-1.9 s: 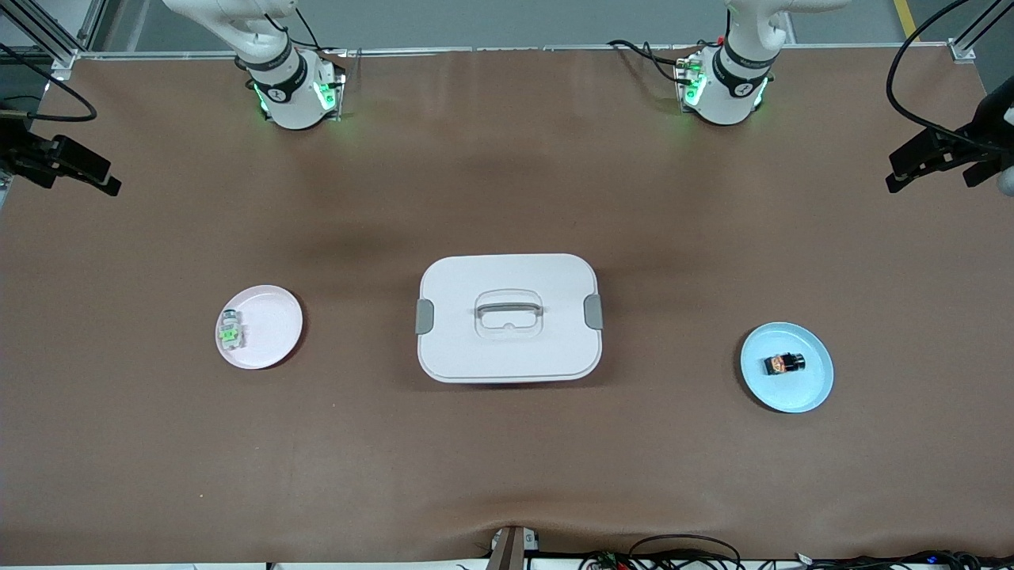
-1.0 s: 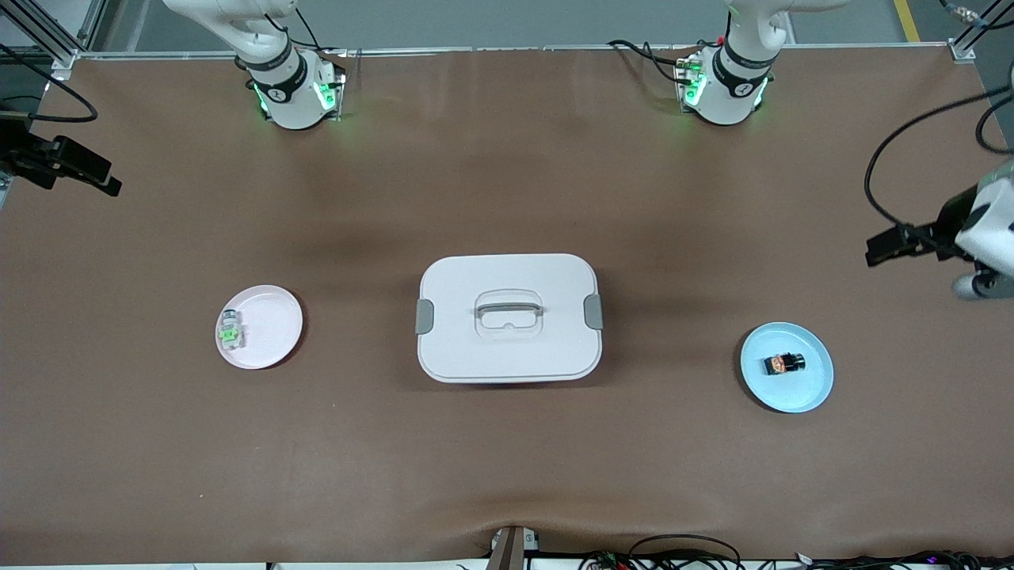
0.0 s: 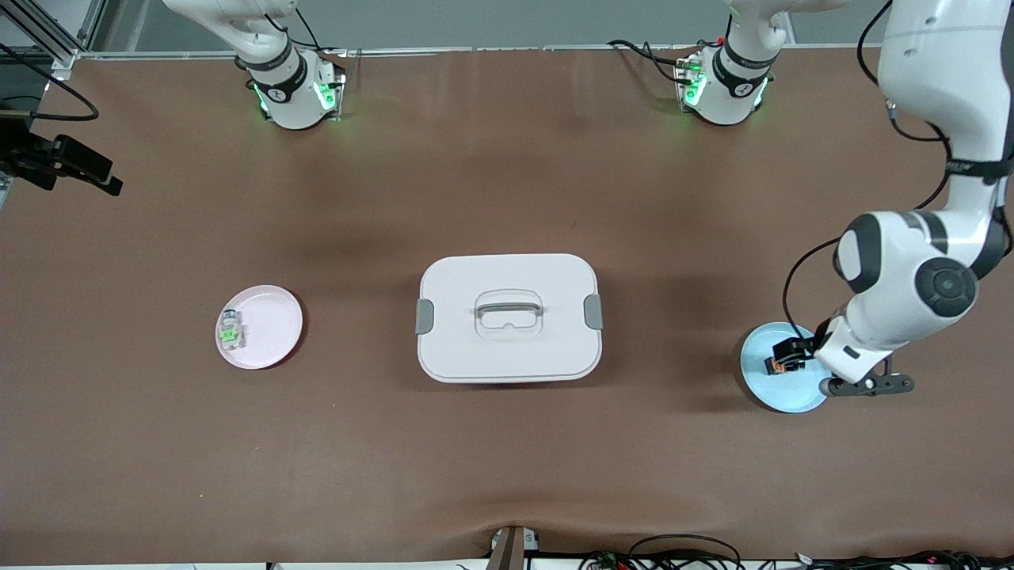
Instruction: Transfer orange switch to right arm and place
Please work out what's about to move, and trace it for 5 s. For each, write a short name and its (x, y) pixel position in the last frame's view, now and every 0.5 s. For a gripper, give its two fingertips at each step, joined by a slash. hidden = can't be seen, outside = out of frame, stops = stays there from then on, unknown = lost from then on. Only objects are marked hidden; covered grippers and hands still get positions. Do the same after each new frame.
orange and black switch: (784, 364) (784, 364) (784, 364) (784, 364) (784, 364) (784, 364) (815, 360) (804, 336) (737, 292) (652, 267) (598, 283)
robot's left gripper: (781, 360)/(828, 358) (768, 365)/(813, 362) (770, 365)/(813, 361) (765, 364)/(808, 361) (764, 364)/(806, 361) (768, 365)/(800, 363) (800, 364)/(833, 359) (790, 339)/(822, 330) (725, 294)/(754, 279) (640, 275)/(665, 250) (570, 298)/(590, 267)

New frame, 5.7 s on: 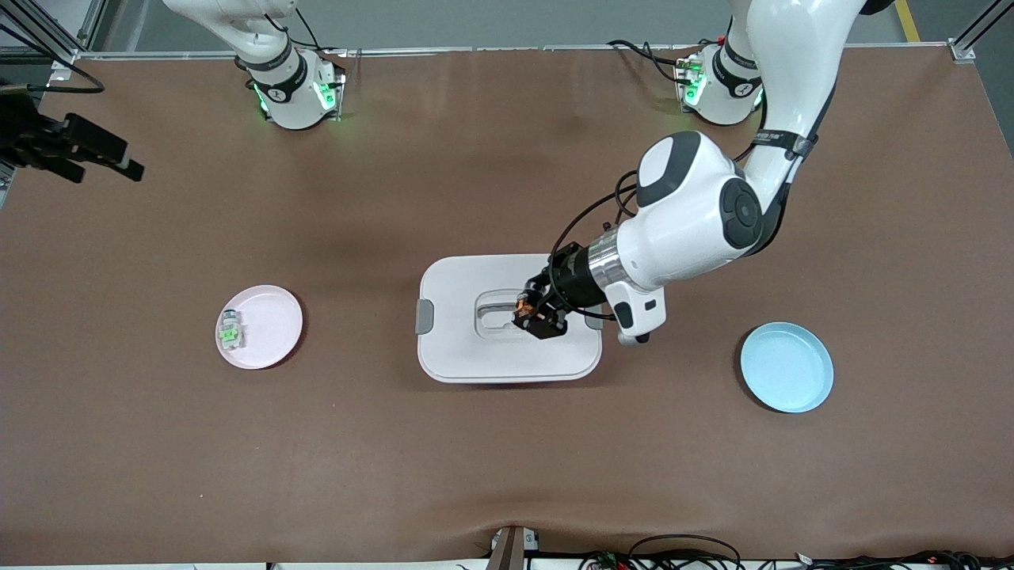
orange and black switch: (529, 306) (501, 289) (465, 258) (446, 239) stops
robot's left gripper: (519, 323)/(530, 287) (493, 307)/(505, 271) (454, 272)/(467, 237) (430, 246)/(444, 213) (428, 244)/(442, 211) (430, 247)/(444, 213) stops
robot's right gripper: (82, 177)/(138, 175) (195, 178)/(239, 169) (301, 180)/(338, 169) (374, 190)/(407, 182) (387, 204)/(419, 198) (408, 220)/(440, 215) (416, 231)/(448, 225) (428, 234)/(462, 226) (442, 237)/(463, 233) stops

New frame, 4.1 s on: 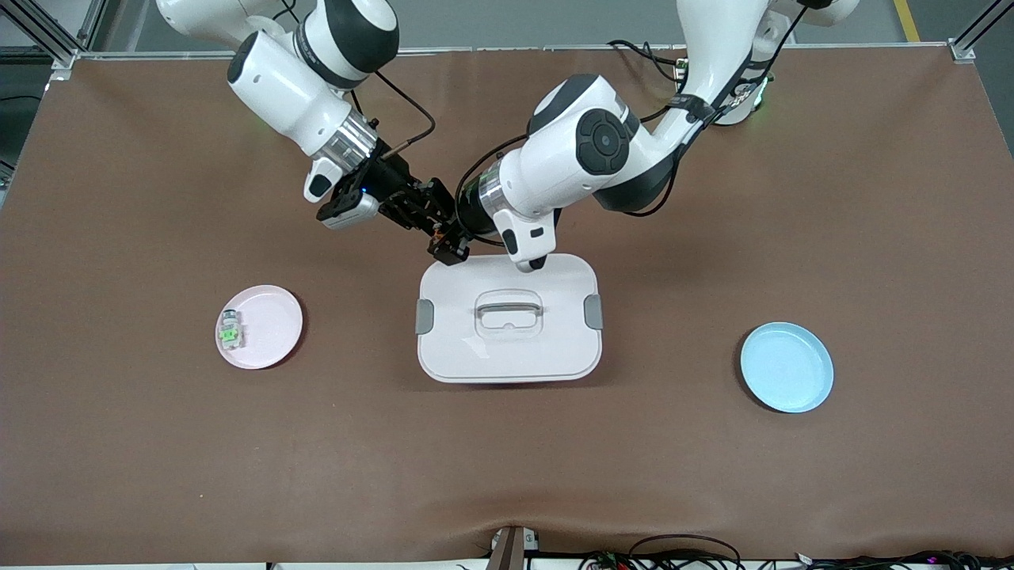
orange and black switch: (440, 236) (442, 238) (444, 239) (448, 242) (454, 242) (436, 245) (376, 257) (305, 266) (263, 271) (265, 276) (268, 287)
robot's left gripper: (433, 250)/(447, 217) (434, 253)/(448, 219) (435, 253)/(449, 219) (440, 264)/(457, 218) (484, 293)/(500, 247) (553, 331)/(570, 285) (648, 365)/(673, 322) (762, 360)/(805, 330) (843, 324)/(898, 305) (857, 263)/(919, 249) (871, 213)/(939, 205)
robot's right gripper: (443, 238)/(463, 233) (447, 240)/(460, 237) (447, 240)/(461, 238) (452, 240)/(465, 237) (457, 238)/(471, 234) (440, 242)/(456, 233) (373, 250)/(390, 237) (288, 275)/(300, 258) (248, 278)/(259, 261) (248, 284)/(257, 267) (256, 293)/(262, 279)

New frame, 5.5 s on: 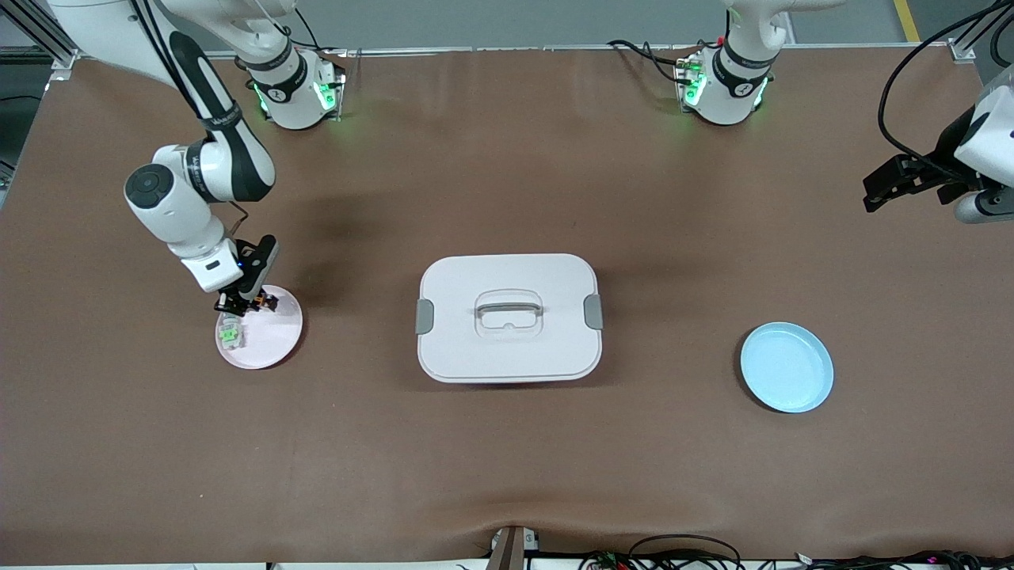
orange and black switch: (261, 301) (257, 315) (265, 325) (271, 331) stops
robot's left gripper: (869, 207)/(937, 199) (857, 207)/(923, 201) stops
robot's right gripper: (253, 311)/(259, 297) (248, 325)/(255, 311) (256, 335)/(262, 321) (267, 339)/(274, 325) (264, 344)/(273, 322) (258, 349)/(275, 313) (254, 348)/(271, 311) (218, 331)/(238, 288) (159, 310)/(189, 266) (139, 275)/(186, 245) (136, 268)/(191, 251)

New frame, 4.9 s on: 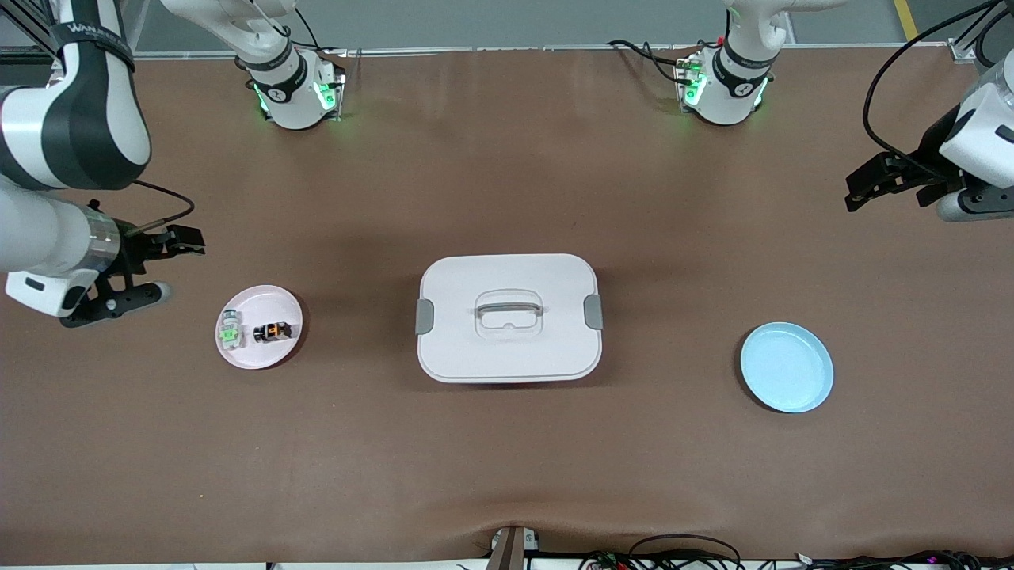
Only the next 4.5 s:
robot's right gripper: (144, 267)/(199, 249) (97, 265)/(153, 251) (65, 250)/(125, 238) (50, 246)/(113, 233) (26, 239)/(90, 226) outside/(66, 208) (15, 201)/(82, 197) (21, 188)/(86, 185) (36, 177)/(98, 173) (45, 174)/(106, 169)

